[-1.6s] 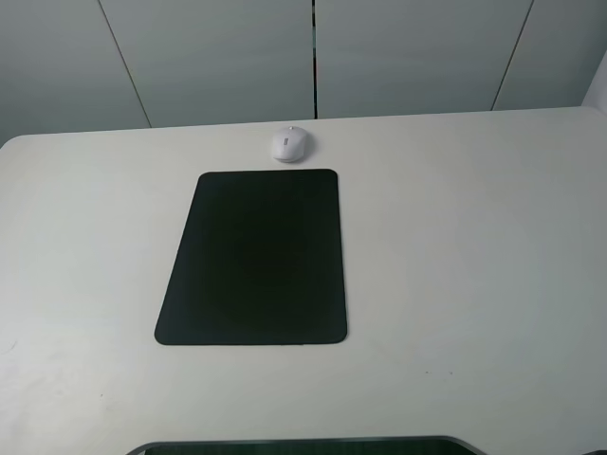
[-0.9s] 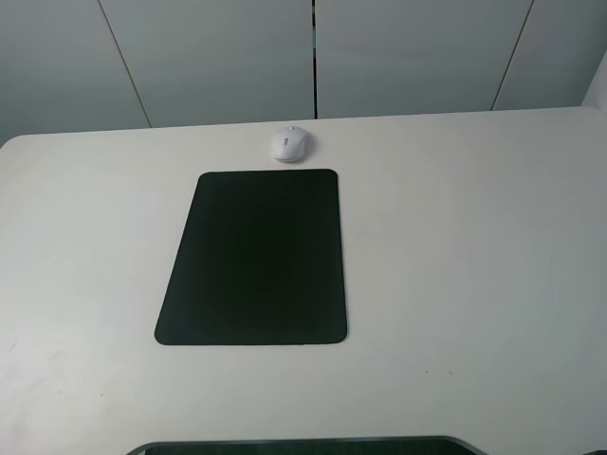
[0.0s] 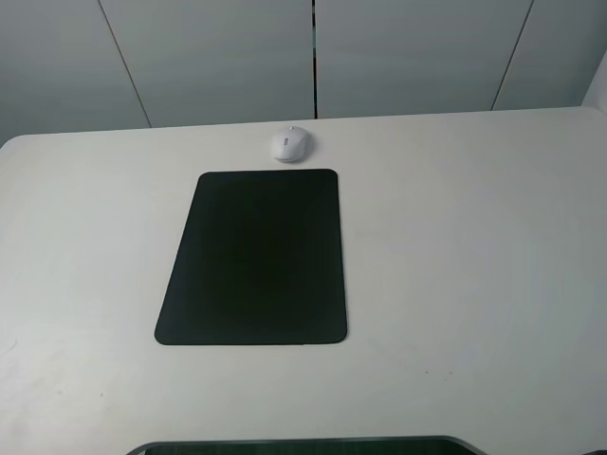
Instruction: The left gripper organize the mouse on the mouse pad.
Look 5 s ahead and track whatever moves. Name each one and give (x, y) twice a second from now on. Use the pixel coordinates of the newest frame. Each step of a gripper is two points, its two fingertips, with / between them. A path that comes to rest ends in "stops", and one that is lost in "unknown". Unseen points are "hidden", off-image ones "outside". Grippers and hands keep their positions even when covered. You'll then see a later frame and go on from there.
left gripper: outside outside outside outside outside (0, 95)/(75, 94) (144, 100)/(206, 102) (200, 113)/(256, 118) (223, 126)/(275, 130) (234, 129)/(285, 132) (244, 126)/(293, 129)

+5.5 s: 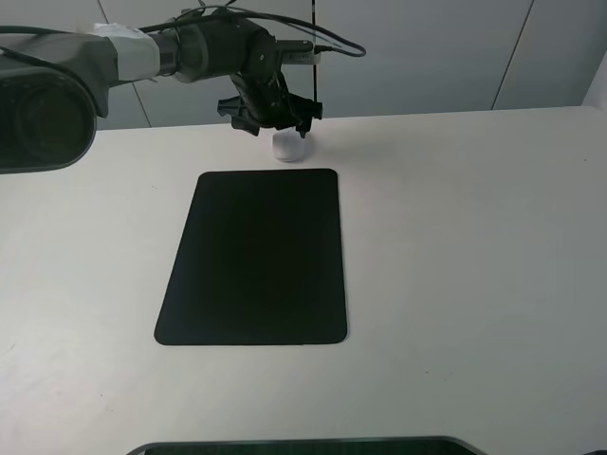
left gripper: (256, 135)/(303, 137) (257, 133)/(305, 136) (260, 133)/(306, 136) (263, 134)/(308, 137) (264, 142)/(308, 145) (264, 143)/(308, 146) (265, 141)/(306, 144) (267, 140)/(304, 142) (267, 140)/(302, 143) (265, 146)/(300, 149) (260, 148)/(297, 151)

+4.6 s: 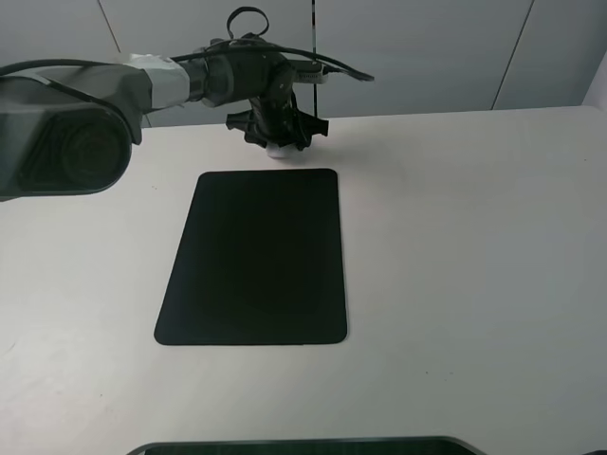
white computer mouse: (281, 140) (278, 143) (275, 130) (273, 154) (273, 191) (269, 208) (268, 215) (268, 214) (267, 220) (267, 224) (267, 225)
left gripper: (265, 147)/(300, 150) (258, 148)/(296, 151) (254, 134)/(295, 140) (251, 161)/(295, 162) (251, 196)/(296, 198) (247, 214)/(292, 216) (245, 221)/(291, 222) (246, 221)/(291, 222) (245, 225)/(290, 226) (242, 229)/(291, 230) (238, 229)/(296, 230)

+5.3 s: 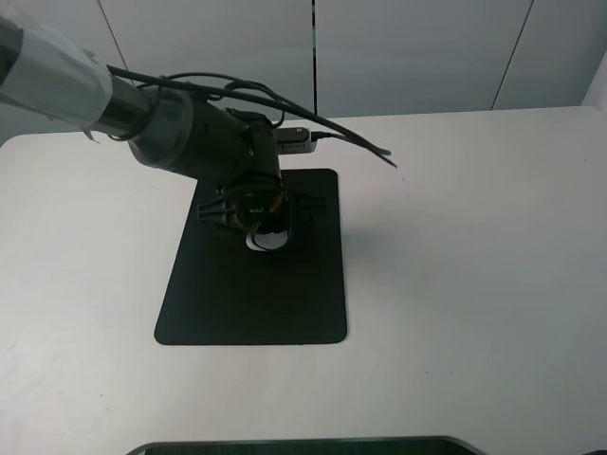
left gripper: (234, 229)/(300, 228) (228, 214)/(298, 212) (189, 170)/(264, 174) (124, 105)/(203, 118) (45, 82)/(128, 100) outside outside outside outside outside outside

